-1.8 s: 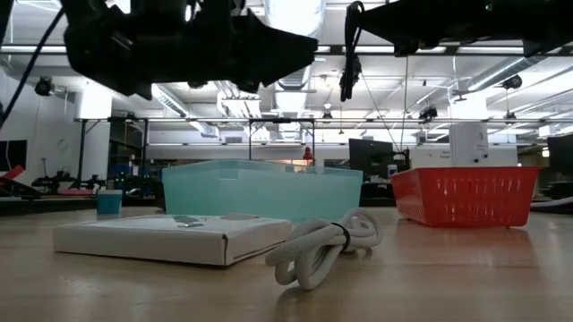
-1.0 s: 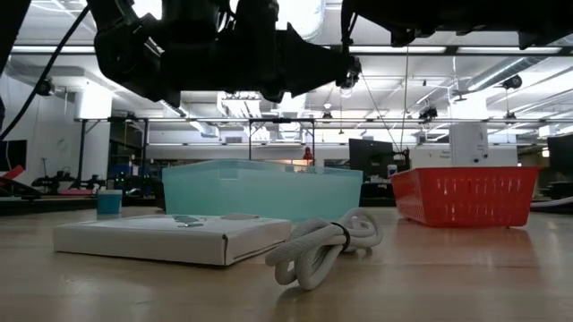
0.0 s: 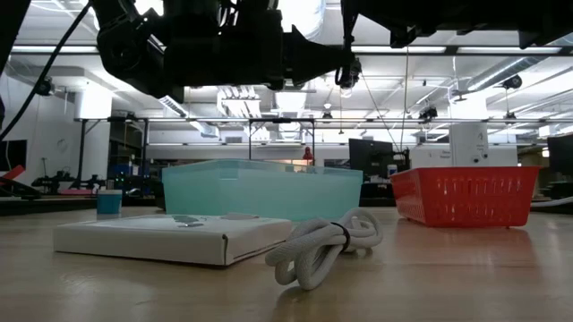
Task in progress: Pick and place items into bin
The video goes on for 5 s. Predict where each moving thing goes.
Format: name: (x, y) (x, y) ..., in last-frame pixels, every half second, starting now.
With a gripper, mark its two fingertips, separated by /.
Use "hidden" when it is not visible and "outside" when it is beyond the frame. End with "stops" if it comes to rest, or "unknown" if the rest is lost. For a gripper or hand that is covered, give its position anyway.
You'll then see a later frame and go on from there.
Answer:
black coiled cable: (346, 38) (340, 38) (330, 45) (317, 39) (305, 49) (290, 99) (278, 122) (265, 145) (255, 163) hidden hidden
robot's left gripper: (351, 58)/(352, 58) (345, 58)/(345, 58) (324, 68)/(324, 68) (315, 64)/(315, 64) (303, 63)/(303, 63) (281, 114)/(282, 114) (265, 133)/(266, 132) (254, 143)/(254, 143) (248, 168)/(249, 167) (220, 176)/(220, 176) (215, 182)/(215, 182)
robot's right gripper: (352, 6)/(352, 6) (352, 11)/(350, 16) (359, 53)/(356, 59) (389, 72)/(384, 76) (430, 33)/(425, 36) (429, 33)/(424, 35) (429, 34)/(424, 35) (429, 34)/(424, 35) (428, 39)/(424, 40) stops

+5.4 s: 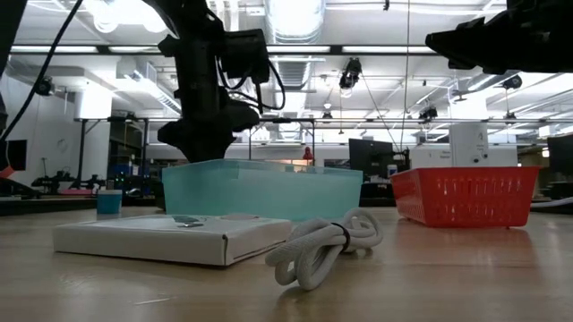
robot's left gripper: (213, 187)/(214, 187) (212, 208)/(213, 209) (210, 207)/(214, 207) (217, 193)/(227, 193) (239, 171)/(250, 166) (254, 160)/(259, 153) (265, 144)/(264, 136) (241, 106)/(227, 87) (114, 86)/(73, 48) outside outside

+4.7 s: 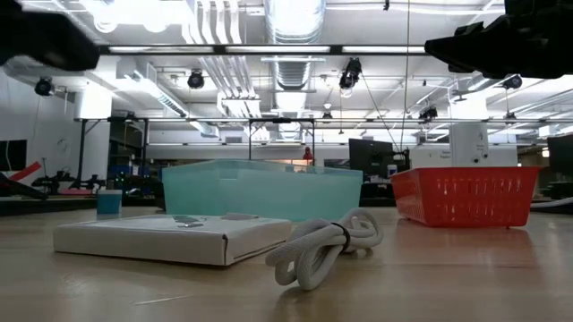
white coiled cable: hidden hidden hidden hidden hidden hidden hidden hidden (59, 134) (111, 126) (269, 92)
robot's left gripper: outside outside outside outside outside outside outside outside (70, 141)/(70, 140) (225, 83)/(224, 82) (319, 61)/(319, 60)

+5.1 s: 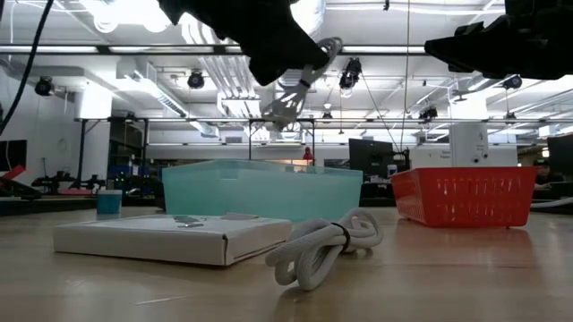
white coiled cable: (301, 85) (281, 119) (263, 151) (253, 170) hidden hidden hidden hidden hidden hidden hidden
robot's left gripper: (326, 65)/(326, 64) (317, 100)/(317, 100) (281, 141)/(281, 141) (263, 165)/(264, 165) (263, 165)/(263, 165) (278, 178)/(279, 177) (262, 189)/(262, 189) (257, 198)/(258, 197) (255, 208)/(258, 208) (261, 197)/(270, 195) (285, 155)/(297, 144)

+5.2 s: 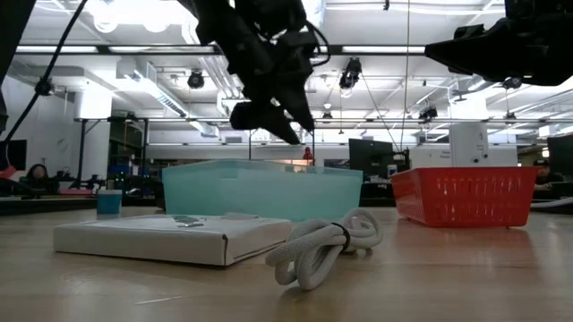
white coiled cable: (324, 247) (324, 247) (324, 247) (324, 247) (324, 247) (324, 247) (324, 247) (320, 246) (306, 245) (293, 244) (314, 236)
robot's left gripper: (298, 142)/(309, 130) (330, 91)/(342, 61) (314, 78)/(336, 25) (317, 95)/(351, 48) (356, 135)/(398, 92) (318, 179)/(362, 147) (328, 216)/(376, 185) (331, 224)/(376, 195) (306, 251)/(349, 227) (310, 250)/(333, 238) (342, 234)/(346, 231)

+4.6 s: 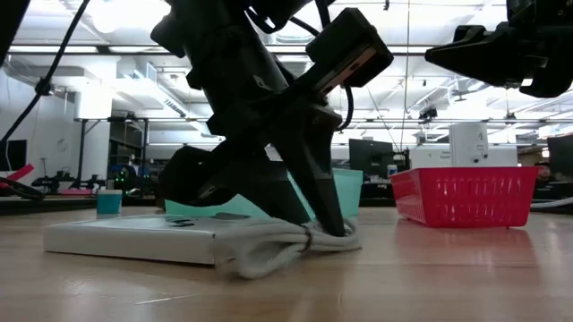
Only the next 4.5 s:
white coiled cable: (290, 244) (321, 234) (421, 106) (369, 92) (324, 123) (279, 153) hidden hidden hidden hidden
robot's left gripper: (314, 249)/(327, 242) (358, 220)/(362, 217) (440, 103)/(444, 99) (384, 85)/(386, 83) (298, 113)/(299, 112) (291, 151)/(293, 150) (284, 175)/(286, 175) (281, 188)/(283, 188) (283, 198)/(290, 196) (301, 154)/(310, 148)

